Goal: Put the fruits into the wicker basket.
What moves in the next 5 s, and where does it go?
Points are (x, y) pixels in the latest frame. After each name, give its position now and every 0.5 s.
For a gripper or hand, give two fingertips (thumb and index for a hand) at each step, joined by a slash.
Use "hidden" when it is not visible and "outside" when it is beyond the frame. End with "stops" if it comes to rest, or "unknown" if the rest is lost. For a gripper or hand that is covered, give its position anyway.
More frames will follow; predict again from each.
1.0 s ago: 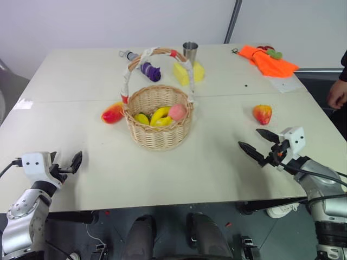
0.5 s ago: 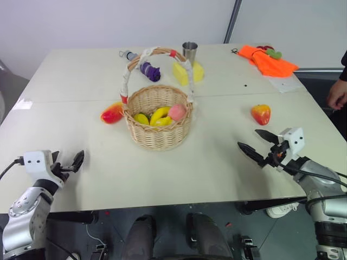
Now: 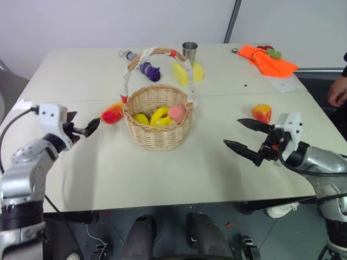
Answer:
red and yellow mango: (114, 112) (114, 112) (126, 105) (137, 99) (148, 99) (152, 103) (150, 103) (150, 103) (150, 103) (150, 103) (165, 98)
small red and yellow apple: (262, 114) (262, 114) (262, 114) (262, 114) (262, 114) (262, 114) (262, 112) (232, 103) (173, 111) (162, 106) (174, 101)
wicker basket: (158, 110) (158, 110) (158, 110) (158, 110) (158, 110) (158, 110) (158, 110) (158, 110) (158, 110) (158, 110) (174, 105)
left gripper: (100, 118)/(77, 112) (123, 115)/(111, 106) (133, 112)/(119, 100) (144, 108)/(128, 95) (161, 113)/(146, 96) (175, 124)/(161, 100) (171, 137)/(157, 114) (144, 134)/(129, 115) (137, 135)/(122, 116) (140, 133)/(124, 115) (143, 133)/(127, 114)
right gripper: (223, 140)/(237, 120) (198, 147)/(208, 118) (202, 143)/(213, 116) (206, 139)/(217, 115) (226, 126)/(238, 111) (255, 108)/(267, 107) (256, 112)/(267, 107) (224, 107)/(239, 96) (161, 105)/(180, 89) (164, 97)/(180, 84) (197, 87)/(209, 81)
human hand: (338, 102)/(335, 107) (343, 101)/(340, 104) (344, 104)/(341, 107) (344, 107)/(341, 110) (342, 106)/(339, 109) (341, 105)/(338, 109) (340, 104)/(337, 108) (341, 106)/(337, 109) (345, 114)/(342, 117) (340, 112)/(335, 114) (332, 105)/(324, 107)

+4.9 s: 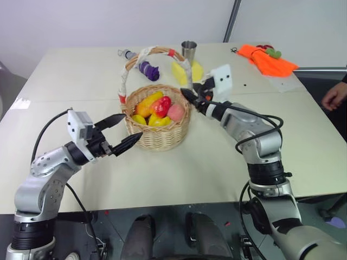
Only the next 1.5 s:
red and yellow mango: (150, 103) (228, 77) (253, 78) (255, 81)
small red and yellow apple: (160, 107) (230, 79) (256, 83) (258, 86)
wicker basket: (158, 110) (235, 82) (258, 83) (260, 83)
left gripper: (143, 133)/(126, 114) (145, 132)/(129, 115) (142, 133)/(125, 119) (132, 134)/(114, 123)
right gripper: (181, 88)/(193, 83) (262, 81)/(272, 69) (289, 86)/(302, 82) (291, 99)/(310, 99)
human hand: (332, 105)/(324, 107) outside (312, 91)/(306, 91) (308, 93)/(301, 89)

